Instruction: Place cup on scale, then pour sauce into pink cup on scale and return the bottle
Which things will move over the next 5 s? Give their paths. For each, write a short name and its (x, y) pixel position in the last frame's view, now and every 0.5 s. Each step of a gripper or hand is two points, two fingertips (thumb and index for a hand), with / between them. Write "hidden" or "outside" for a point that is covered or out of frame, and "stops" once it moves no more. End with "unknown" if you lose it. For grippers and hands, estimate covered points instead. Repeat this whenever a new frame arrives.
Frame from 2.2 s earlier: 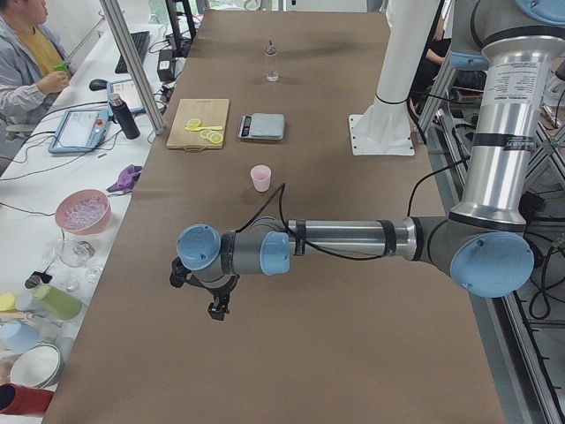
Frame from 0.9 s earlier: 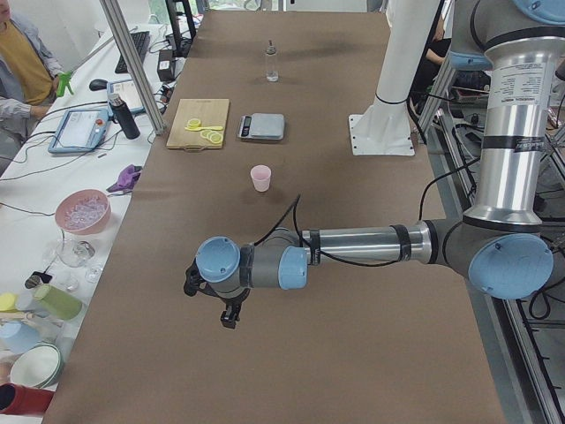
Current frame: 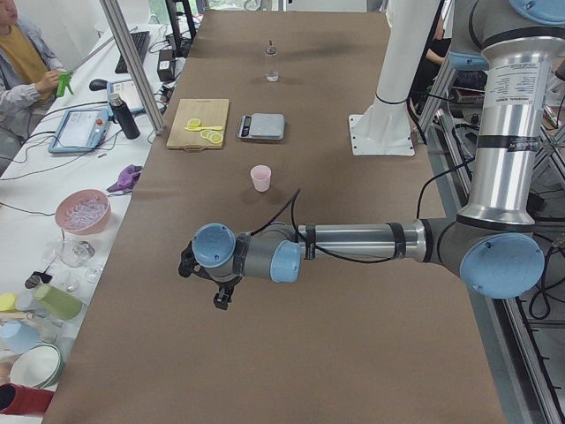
pink cup: (260, 178) (260, 178) (260, 178) (260, 178) (261, 177) (261, 172) (257, 146) (260, 134) (263, 122) (265, 115) (265, 115)
hand on the left: (59, 72)/(64, 75) (55, 71)/(61, 74) (71, 76)/(78, 76) (87, 81)/(94, 79) (99, 85)/(107, 81) (98, 85)/(107, 81) (96, 83)/(104, 80) (89, 76)/(95, 71) (82, 69)/(87, 61) (78, 64)/(81, 56) outside
robot's left gripper: (228, 300)/(240, 270) (231, 266)/(238, 237) (244, 216)/(248, 193) (260, 189)/(262, 170) (260, 189)/(261, 174) (261, 181)/(261, 179) (257, 144)/(257, 143) (261, 120)/(261, 119) (264, 116)/(264, 116) (267, 120)/(266, 115) (258, 118)/(256, 102)
robot's right gripper: (291, 1)/outside (282, 1)/outside outside outside outside outside (288, 3)/outside (292, 10)/(282, 6) (296, 14)/(285, 11) (296, 16)/(286, 13) (298, 21)/(287, 18)

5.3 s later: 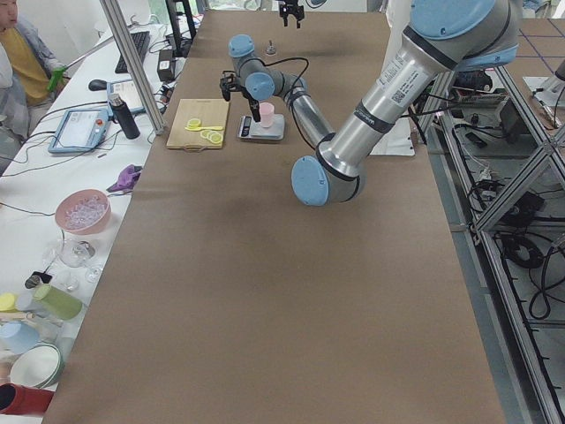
hand on the left: outside outside outside outside outside (30, 64)/(37, 63) (45, 73)/(52, 76) (61, 82)/(67, 88) (67, 86)/(74, 93) stops
robot's right gripper: (299, 25)/(287, 24) (294, 36)/(283, 34) (289, 47)/(278, 44) (282, 54)/(271, 50) (279, 62)/(268, 57) (277, 65)/(267, 61) (277, 66)/(266, 62) (276, 69)/(265, 64) (276, 71)/(266, 67) (272, 71)/(264, 68) (265, 74)/(256, 71)

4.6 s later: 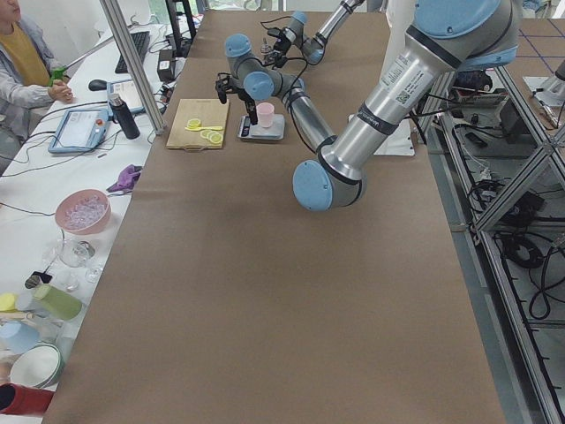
clear glass sauce bottle: (268, 58) (268, 62) (268, 66) (268, 70) (269, 73) (269, 76) (268, 77) (265, 76) (263, 75) (261, 74) (260, 72)
robot's left gripper: (255, 124)/(251, 107) (252, 127)/(248, 109) (248, 133)/(243, 114) (242, 143)/(238, 124) (237, 147)/(235, 128) (237, 156)/(235, 135) stops
robot's right gripper: (271, 72)/(263, 68) (263, 75)/(255, 71) (262, 79)/(255, 73) (272, 90)/(264, 81) (277, 87)/(268, 78) (278, 83)/(267, 75) (276, 81)/(265, 73) (272, 79)/(261, 73) (270, 74)/(258, 70) (267, 73)/(255, 69) (266, 71)/(254, 68)

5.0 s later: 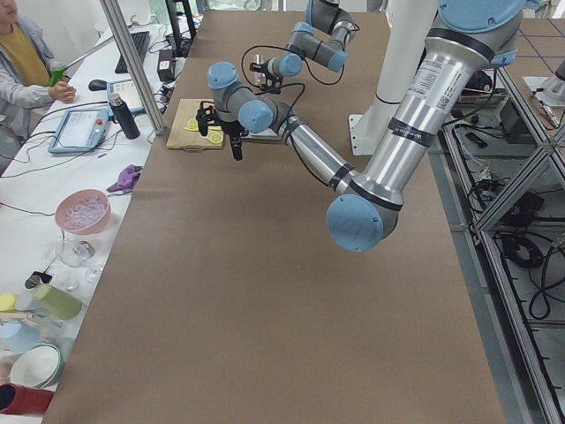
clear glass sauce bottle: (260, 72) (260, 70) (261, 69) (259, 60) (259, 50) (262, 44) (265, 43) (269, 43) (272, 44) stops
robot's right gripper: (266, 71)/(254, 68) (265, 70)/(253, 67) (269, 70)/(258, 63) (268, 68)/(258, 59) (265, 58)/(256, 51) (266, 51)/(257, 45) (268, 51)/(259, 46) (272, 51)/(264, 47) (275, 52)/(267, 48) (276, 52)/(268, 49) (280, 52)/(269, 48)

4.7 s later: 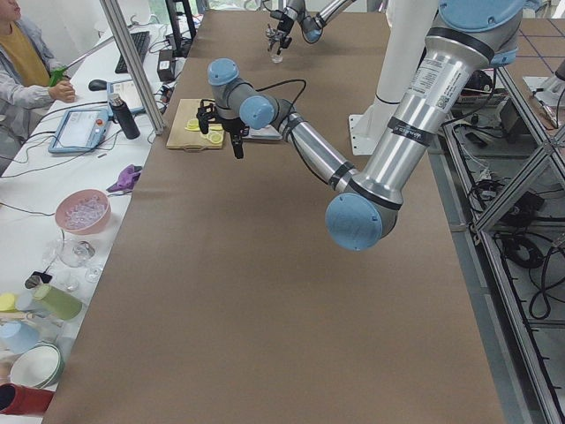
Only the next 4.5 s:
hand on the left: (68, 86)/(75, 90) (68, 86)/(75, 90) (68, 86)/(75, 90) (64, 81)/(70, 84) (30, 40)/(31, 37) (8, 17)/(5, 11) (13, 30)/(11, 25) (47, 70)/(52, 70) (64, 89)/(71, 91) (64, 89)/(72, 92)
robot's left gripper: (240, 158)/(237, 138) (240, 158)/(238, 138) (240, 157)/(237, 137) (238, 158)/(236, 137) (229, 177)/(232, 155) (209, 228)/(220, 205) (216, 291)/(226, 261) (229, 310)/(236, 278) (226, 303)/(234, 271) (226, 302)/(234, 271)
robot's right gripper: (277, 52)/(269, 49) (282, 51)/(270, 47) (291, 44)/(279, 40) (286, 27)/(279, 24) (269, 25)/(266, 21) (258, 14)/(255, 7) outside outside outside outside

